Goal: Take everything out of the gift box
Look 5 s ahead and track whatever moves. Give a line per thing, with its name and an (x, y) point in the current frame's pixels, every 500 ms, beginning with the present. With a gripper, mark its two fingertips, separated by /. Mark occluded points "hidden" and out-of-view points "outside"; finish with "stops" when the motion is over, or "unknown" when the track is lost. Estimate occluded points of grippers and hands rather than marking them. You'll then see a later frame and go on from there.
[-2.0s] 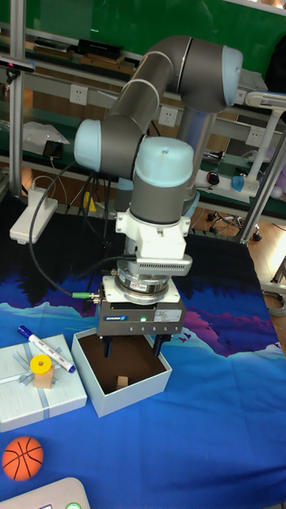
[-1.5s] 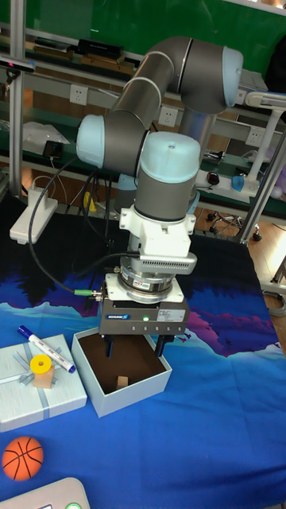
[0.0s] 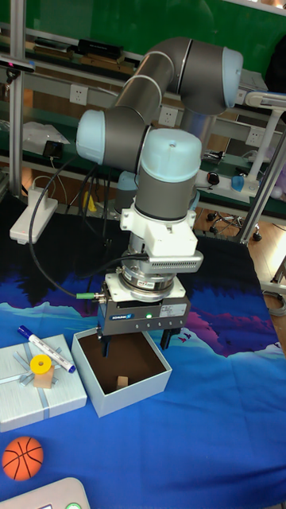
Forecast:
robot gripper: (105, 356)/(164, 348) (104, 356)/(164, 348) (110, 355)/(156, 350) (118, 353)/(146, 351) (124, 352)/(139, 352) (125, 356)/(136, 355) (121, 362)/(134, 361) (118, 367)/(132, 366) (117, 373)/(131, 372) (116, 378)/(130, 377) (116, 381)/(130, 380)

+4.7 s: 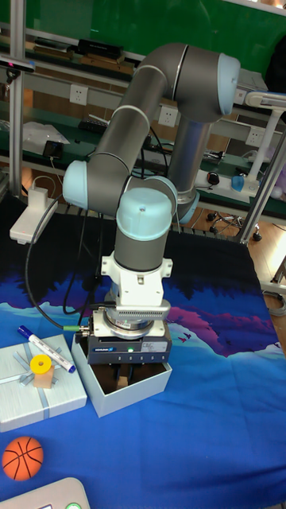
small wooden cube: (122, 383) (122, 383) (122, 383) (122, 380) (123, 373) (124, 366) (110, 358) (85, 351) (34, 353) (20, 360) (6, 367)
yellow disc with hole: (41, 365) (41, 365) (41, 365) (41, 365) (41, 365) (41, 365) (41, 365) (41, 365) (41, 365) (38, 364) (35, 363)
robot gripper: (116, 380)/(130, 379) (115, 382)/(131, 381) (114, 384)/(131, 382) (114, 381)/(132, 380) (116, 373)/(132, 372) (118, 364)/(132, 364) (104, 356)/(118, 356) (80, 348)/(95, 348) (28, 349)/(43, 348) (24, 344)/(57, 339) (20, 340)/(70, 329)

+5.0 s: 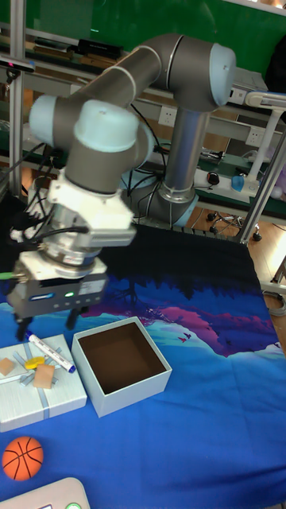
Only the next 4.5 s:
robot gripper: (20, 340)/(70, 329) (60, 345)/(95, 338) (99, 351)/(120, 347) (132, 357)/(141, 356) (137, 361)/(144, 362) (136, 359)/(143, 359) (135, 356)/(142, 357) (135, 347)/(142, 348) (136, 334)/(142, 335) (136, 324)/(143, 325)

